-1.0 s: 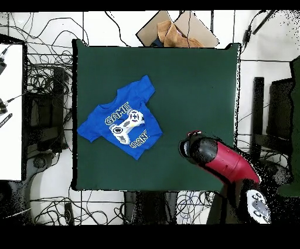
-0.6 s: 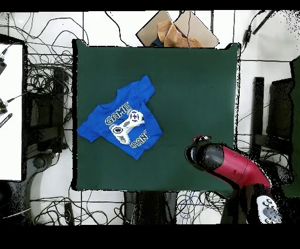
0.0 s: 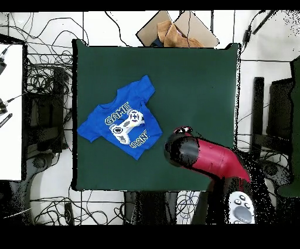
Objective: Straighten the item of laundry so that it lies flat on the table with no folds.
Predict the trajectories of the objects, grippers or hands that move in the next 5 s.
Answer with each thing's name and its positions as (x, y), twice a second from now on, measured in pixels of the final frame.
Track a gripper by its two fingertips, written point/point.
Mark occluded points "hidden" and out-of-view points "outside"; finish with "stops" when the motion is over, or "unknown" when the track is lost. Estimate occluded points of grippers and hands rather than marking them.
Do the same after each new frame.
gripper: (187, 137)/(187, 138) (156, 130)/(156, 130) (145, 130)/(145, 130) (152, 135)/(152, 135) (156, 136)/(156, 136) (158, 134)/(158, 134) (156, 133)/(156, 133) (150, 134)/(150, 134) (148, 134)/(148, 134) (148, 132)/(148, 132) (144, 131)/(144, 131)

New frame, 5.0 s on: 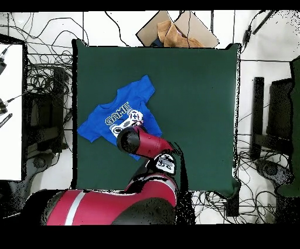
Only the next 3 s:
gripper: (144, 131)/(144, 131) (148, 128)/(148, 128) (155, 125)/(155, 125) (161, 123)/(161, 123) (170, 120)/(170, 120) (180, 118)/(180, 118) (183, 117)/(183, 117)

